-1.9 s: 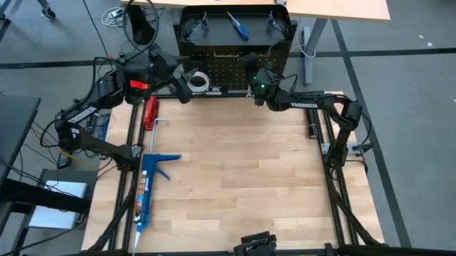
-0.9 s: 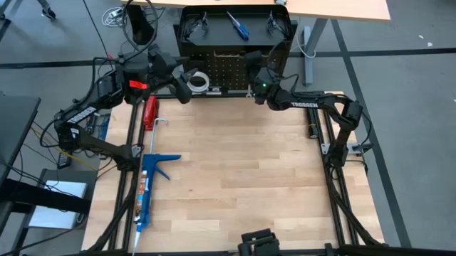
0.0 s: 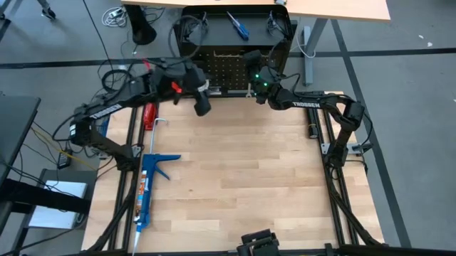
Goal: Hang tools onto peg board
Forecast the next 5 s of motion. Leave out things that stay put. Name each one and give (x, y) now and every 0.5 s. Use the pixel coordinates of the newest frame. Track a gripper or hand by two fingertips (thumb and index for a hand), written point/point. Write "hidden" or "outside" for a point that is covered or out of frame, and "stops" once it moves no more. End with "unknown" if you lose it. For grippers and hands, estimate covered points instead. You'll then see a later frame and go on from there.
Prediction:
robot's left gripper: (213, 76)/(218, 87) (223, 77)/(227, 83) (226, 78)/(231, 83) (224, 81)/(228, 86) (219, 82)/(223, 87) (217, 87)/(220, 93) (213, 102)/(216, 107) (204, 113)/(205, 119) (172, 110)/(173, 116) (163, 108)/(165, 114) (167, 102)/(169, 106)
robot's right gripper: (247, 46)/(248, 54) (247, 45)/(247, 53) (245, 42)/(245, 49) (249, 44)/(251, 52) (253, 49)/(254, 57) (237, 55)/(241, 60) (227, 80)/(235, 77) (222, 101)/(228, 96) (255, 106)/(260, 100) (281, 102)/(287, 96) (273, 102)/(279, 96)

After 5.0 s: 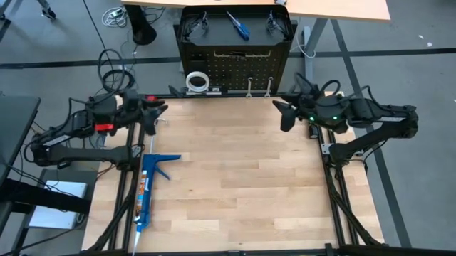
robot's left gripper: (167, 102)/(169, 106) (179, 92)/(182, 95) (175, 71)/(180, 74) (187, 73)/(191, 76) (181, 65)/(186, 69) (184, 76)/(188, 81) (191, 70)/(195, 72) (198, 71)/(203, 74) stops
robot's right gripper: (273, 102)/(279, 96) (273, 91)/(279, 86) (276, 72)/(280, 66) (276, 44)/(280, 39) (272, 26)/(277, 21) (277, 13)/(283, 9) (279, 15)/(284, 10) (274, 23)/(278, 18) (276, 10)/(282, 4) (279, 6)/outside (274, 27)/(280, 21)

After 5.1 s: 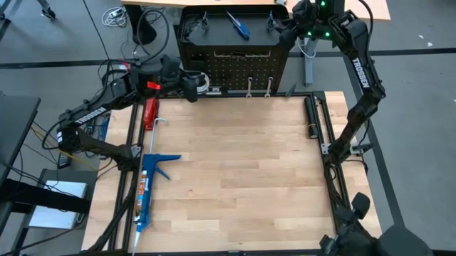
black-framed safety glasses: (276, 26) (275, 25) (275, 25) (275, 25) (275, 25) (276, 23) (279, 15) (281, 10) (284, 7) (270, 46) (260, 78)
robot's left gripper: (201, 72)/(205, 75) (201, 73)/(205, 76) (201, 74)/(205, 77) (201, 74)/(205, 77) (202, 74)/(206, 77) (202, 75)/(206, 78) (202, 75)/(206, 78) (202, 75)/(206, 78) (201, 74)/(205, 77) (198, 66)/(203, 70) (195, 59)/(200, 63)
robot's right gripper: (276, 29)/(281, 23) (281, 32)/(286, 26) (273, 32)/(277, 26) (272, 29)/(277, 24) (273, 34)/(277, 28) (273, 32)/(275, 29) (273, 31)/(275, 30) (274, 23)/(276, 22) (279, 22)/(280, 20) (270, 72)/(270, 70) (269, 95)/(268, 94)

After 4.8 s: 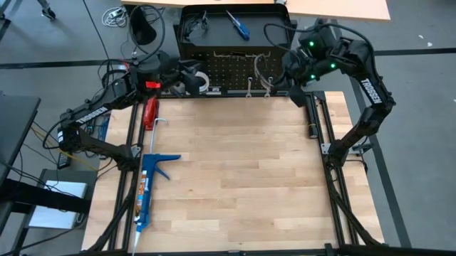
black-framed safety glasses: (262, 70) (258, 92) (271, 127) (273, 137) (275, 146) (276, 152) stops
robot's right gripper: (270, 91)/(270, 89) (266, 110)/(266, 109) (274, 141)/(275, 140) (275, 158)/(276, 157) (275, 160)/(277, 155) (263, 142)/(267, 134) (255, 125)/(257, 118) (237, 106)/(236, 97) (228, 77)/(228, 65) (214, 50)/(218, 37) outside

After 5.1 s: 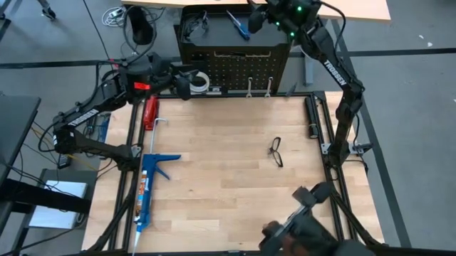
human hand: (265, 228)/(298, 214) (263, 229)/(288, 203) (261, 227)/(284, 199) (252, 219)/(287, 201) (268, 229)/(293, 207) outside outside outside (276, 248)/(298, 224) (259, 232)/(289, 212) (249, 221)/(278, 199)
robot's left gripper: (192, 65)/(198, 70) (194, 67)/(200, 71) (194, 67)/(200, 71) (194, 67)/(200, 71) (191, 64)/(198, 69) (184, 56)/(191, 58) (184, 53)/(191, 56) (192, 59)/(198, 63) (195, 62)/(201, 67) stops
robot's right gripper: outside (238, 18)/(247, 11) (233, 22)/(241, 14) (237, 6)/outside (241, 19)/(249, 14) (242, 6)/(248, 0) (253, 23)/(259, 17) (246, 37)/(252, 30) (243, 35)/(249, 29) (240, 5)/outside (230, 20)/(236, 14)

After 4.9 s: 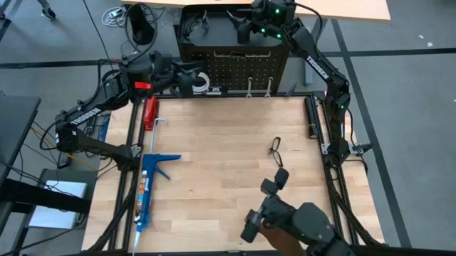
human hand: (247, 220)/(278, 198) (256, 225)/(279, 199) (253, 223)/(284, 206) (261, 235)/(289, 213) (269, 247)/(294, 221) (274, 252)/(297, 224) (272, 250)/(293, 220) (269, 249)/(288, 219) (269, 247)/(294, 213) (270, 246)/(297, 211) (271, 251)/(293, 218)
robot's right gripper: (231, 18)/(237, 12) (231, 25)/(237, 19) (233, 14)/(240, 7) (241, 29)/(247, 24) (242, 37)/(248, 32) (239, 37)/(249, 28) (237, 39)/(248, 31) (233, 29)/(242, 20) (238, 36)/(250, 26) (241, 35)/(251, 25) (238, 28)/(246, 22)

